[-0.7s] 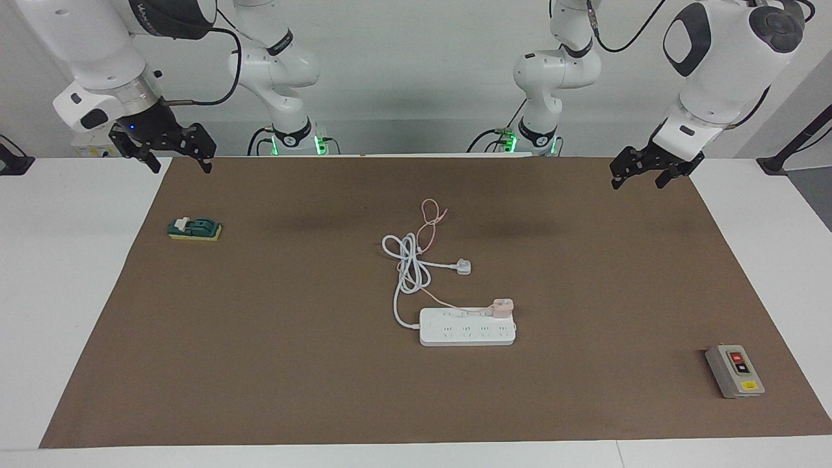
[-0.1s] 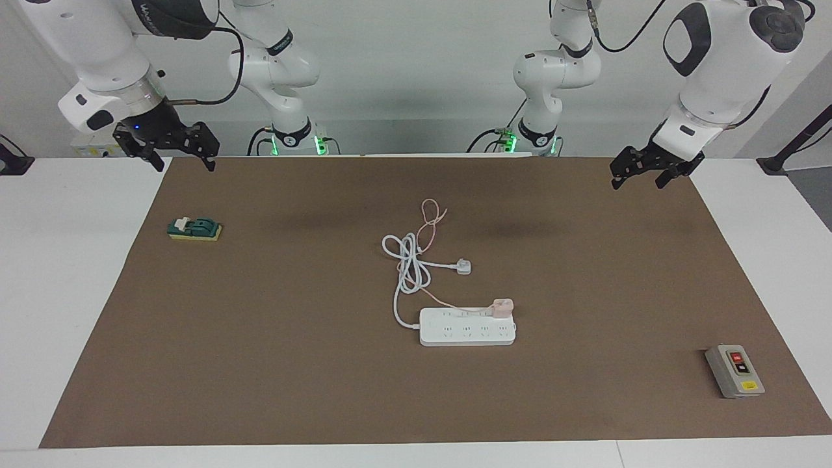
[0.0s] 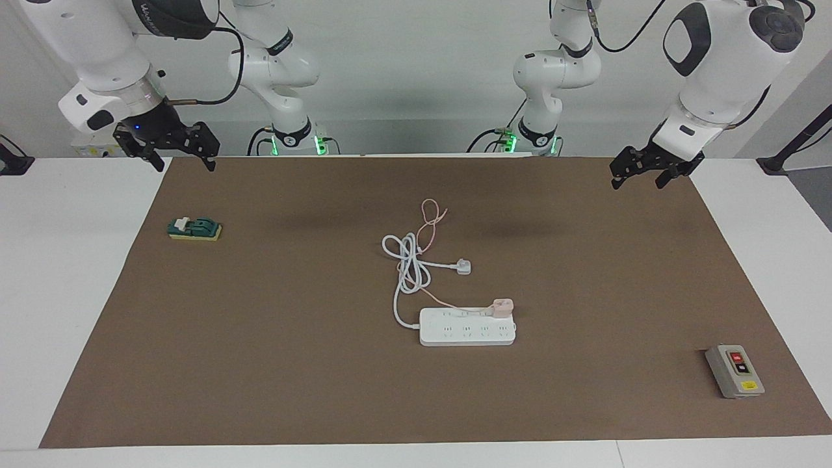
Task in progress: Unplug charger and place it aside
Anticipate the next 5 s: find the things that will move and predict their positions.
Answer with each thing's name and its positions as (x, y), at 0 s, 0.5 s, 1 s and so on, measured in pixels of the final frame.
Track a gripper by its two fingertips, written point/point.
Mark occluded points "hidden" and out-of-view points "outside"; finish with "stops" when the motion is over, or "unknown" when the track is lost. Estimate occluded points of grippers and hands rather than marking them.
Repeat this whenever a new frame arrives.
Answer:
robot's left gripper: (618, 186)/(659, 184) (617, 184)/(658, 183) (619, 183)/(659, 181) (618, 199)/(655, 192) (584, 276)/(608, 254) (546, 331)/(551, 295) (525, 337)/(521, 301) (512, 323)/(508, 289) (505, 320)/(502, 299) (505, 319)/(502, 303) (505, 319)/(503, 308)
robot's right gripper: (163, 167)/(210, 167) (165, 165)/(212, 165) (187, 169)/(230, 171) (278, 205)/(307, 221) (347, 246)/(363, 273) (399, 278)/(406, 311) (421, 295)/(427, 330) (432, 298)/(439, 332) (429, 306)/(436, 340) stops

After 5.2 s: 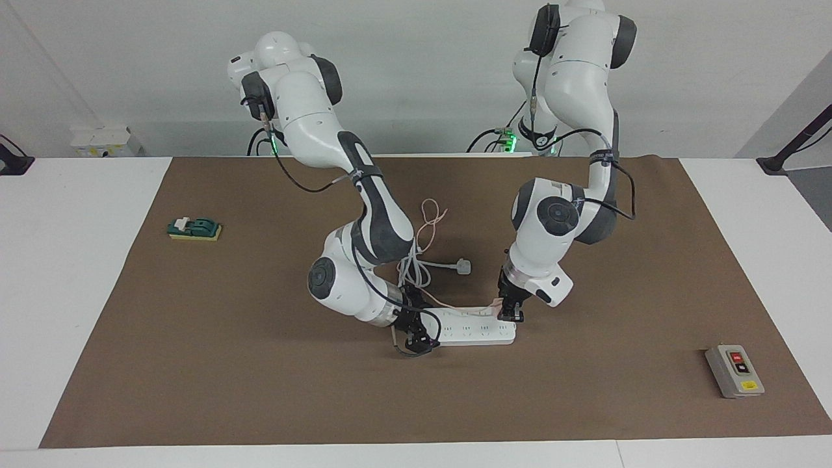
pink charger with cable: (502, 308) (506, 303) (536, 284) (619, 265) (651, 257) (627, 281) (619, 286) stops
robot's left gripper: (505, 319)/(503, 308) (509, 313)/(507, 302) (568, 282)/(567, 270) (664, 266)/(666, 256) (647, 265)/(650, 256) (654, 261)/(669, 238) (657, 225)/(686, 213) (636, 182)/(673, 178) stops
robot's right gripper: (430, 311)/(436, 343) (430, 311)/(436, 343) (430, 311)/(436, 343) (420, 290)/(426, 327) (331, 233)/(347, 265) (218, 197)/(253, 210) (154, 172)/(205, 171) (156, 154)/(205, 152) stops

